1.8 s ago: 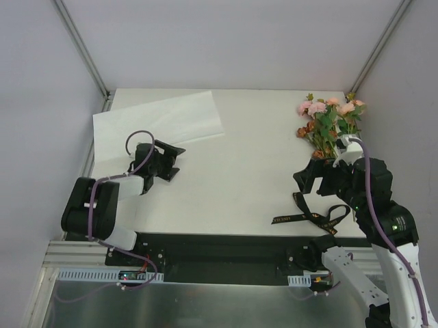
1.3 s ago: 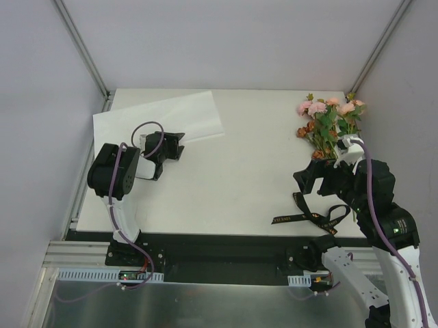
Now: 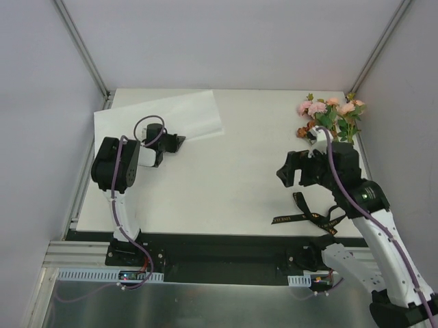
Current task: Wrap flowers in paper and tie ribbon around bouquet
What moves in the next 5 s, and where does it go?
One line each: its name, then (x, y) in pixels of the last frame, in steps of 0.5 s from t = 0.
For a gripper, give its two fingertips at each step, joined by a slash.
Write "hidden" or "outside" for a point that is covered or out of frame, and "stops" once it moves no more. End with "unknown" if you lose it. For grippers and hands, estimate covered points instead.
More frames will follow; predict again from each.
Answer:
white wrapping paper: (158, 124) (168, 152) (172, 172) (178, 174) (191, 169) (192, 161) (192, 155) (197, 156) (205, 156) stops
robot's left gripper: (184, 137)/(184, 137) (185, 164)/(185, 163) (183, 178)/(183, 177) (185, 169)/(186, 168) (175, 162)/(182, 160) (179, 171)/(192, 167) (180, 184)/(192, 180) (211, 183)/(221, 173) (226, 175)/(238, 165) (174, 149)/(189, 144) (162, 171)/(179, 163)
robot's right gripper: (277, 172)/(300, 167) (234, 185)/(248, 165) (214, 189)/(224, 166) (220, 164)/(220, 164) (239, 132)/(239, 132) (237, 120)/(237, 120) (228, 103)/(228, 103) (244, 109)/(265, 109) (266, 175)/(286, 184) (261, 175)/(278, 188) (252, 156)/(269, 167)

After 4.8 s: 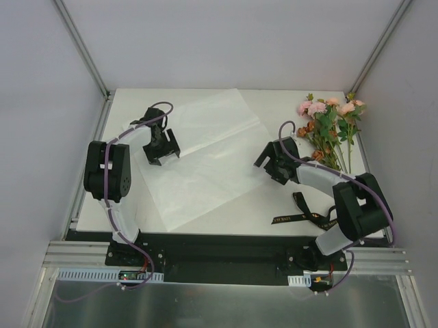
white wrapping paper: (204, 156) (204, 158) (213, 167) (212, 168) (203, 168) (188, 166) (173, 163) (178, 163) (182, 163) (189, 164) (192, 164)
robot's left gripper: (162, 164)/(179, 157) (184, 184)/(200, 175) (179, 166)/(194, 155) (173, 184)/(188, 173) (182, 196)/(197, 184) (178, 174)/(191, 161) (190, 184)/(204, 171) (204, 180)/(218, 169) (201, 158)/(215, 148) (212, 161)/(226, 151) (211, 155)/(227, 150)
robot's right gripper: (255, 164)/(272, 177) (246, 137)/(264, 144) (262, 146)/(283, 149) (256, 186)/(277, 190) (239, 155)/(259, 157) (240, 134)/(261, 135) (266, 166)/(287, 172) (285, 161)/(307, 165) (328, 150)/(349, 159) (342, 159)/(356, 165) (343, 156)/(353, 159)

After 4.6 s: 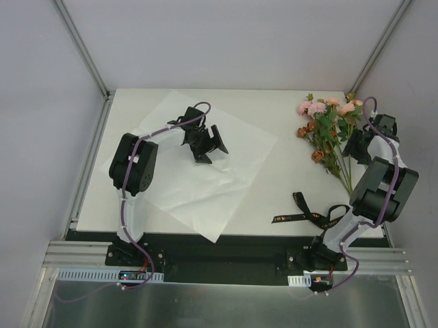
peach flower stem: (342, 144) (342, 144) (342, 144) (344, 141) (340, 127) (262, 105) (198, 114) (191, 109) (180, 105) (178, 118) (179, 124)
robot's left gripper: (212, 161)/(227, 152) (213, 154)/(228, 149) (213, 165)/(227, 159) (213, 165)/(228, 159) (209, 162)/(223, 155) (167, 158)/(180, 148) (196, 160)/(204, 158) (206, 159)/(207, 159) (196, 145)/(197, 145) (190, 152)/(191, 152) (190, 156)/(191, 155)
robot's right gripper: (345, 156)/(358, 161) (342, 156)/(352, 159) (338, 157)/(343, 158) (341, 156)/(342, 156) (363, 137)/(363, 137) (284, 106)/(284, 106) (200, 126)/(200, 126) (196, 123)/(201, 125) (262, 116)/(280, 123) (291, 135)/(311, 142) (293, 137)/(313, 143)

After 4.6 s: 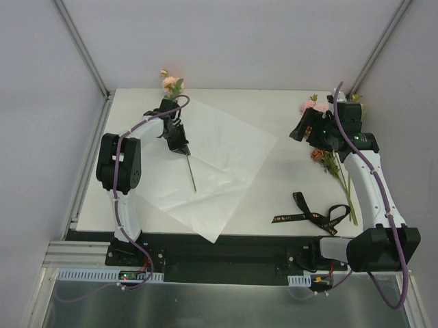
peach flower stem: (351, 146) (351, 146) (351, 146) (351, 146) (351, 146) (352, 145) (357, 128) (355, 86) (294, 89) (246, 101) (206, 114)
robot's left gripper: (190, 154)/(190, 153) (189, 156)/(191, 155) (186, 157)/(193, 155) (207, 157)/(218, 157) (216, 172)/(226, 173) (219, 175)/(229, 176) (217, 176)/(228, 175) (206, 171)/(220, 170) (226, 151)/(236, 152) (240, 151)/(244, 152) (195, 142)/(196, 141)
robot's right gripper: (292, 135)/(312, 142) (293, 138)/(313, 145) (300, 140)/(323, 145) (336, 155)/(355, 160) (345, 162)/(354, 164) (351, 160)/(351, 160) (356, 151)/(356, 151) (362, 115)/(362, 115) (293, 102)/(293, 102) (236, 128)/(236, 128) (255, 120)/(271, 124)

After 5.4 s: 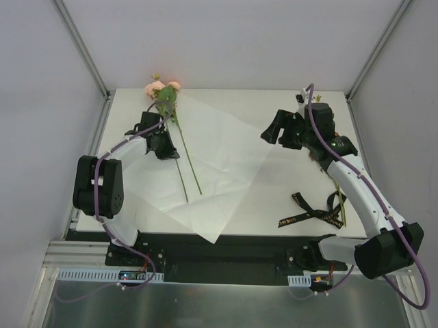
pink flower stem: (328, 146) (328, 146) (328, 146) (328, 146) (328, 146) (328, 146) (332, 146) (356, 118) (289, 96) (227, 117) (202, 117)
robot's left gripper: (178, 156)/(179, 156) (180, 156)/(181, 156) (178, 160)/(183, 157) (168, 157)/(182, 151) (234, 168)/(246, 172) (232, 179)/(242, 186) (231, 178)/(242, 185) (229, 176)/(241, 182) (227, 145)/(238, 144) (223, 138)/(232, 135) (211, 128)/(211, 128)
robot's right gripper: (263, 135)/(279, 139) (265, 138)/(281, 141) (265, 140)/(282, 142) (275, 140)/(294, 143) (325, 150)/(343, 155) (334, 161)/(343, 163) (332, 162)/(335, 162) (354, 142)/(354, 142) (289, 119)/(289, 119) (226, 148)/(226, 148) (218, 153)/(226, 151)

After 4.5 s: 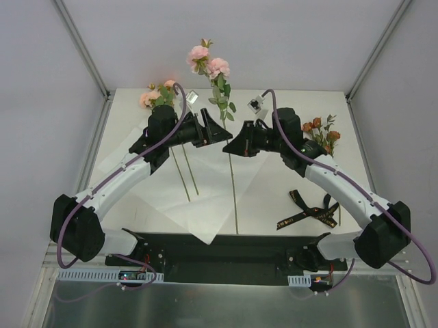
pink flower stem: (222, 119) (201, 117) (183, 117) (183, 122) (186, 125) stops
rust-orange rose stem: (325, 157) (325, 157) (325, 157) (325, 157) (325, 157) (325, 157) (326, 156) (317, 148) (289, 134) (262, 120) (207, 106)
robot's left gripper: (223, 137)/(232, 135) (207, 125)/(207, 125) (188, 127)/(189, 127) (186, 123)/(186, 123) (183, 129)/(190, 127) (202, 142)/(211, 141) (218, 167)/(225, 168) (217, 166)/(225, 168) (224, 154)/(232, 156) (245, 158)/(251, 160) (212, 143)/(212, 143)
robot's right gripper: (224, 149)/(224, 149) (220, 153)/(230, 150) (273, 149)/(290, 150) (277, 154)/(295, 155) (289, 155)/(311, 157) (320, 158)/(339, 162) (326, 171)/(334, 171) (335, 147)/(335, 147) (303, 107)/(303, 107) (248, 135)/(248, 135) (257, 140)/(269, 143)

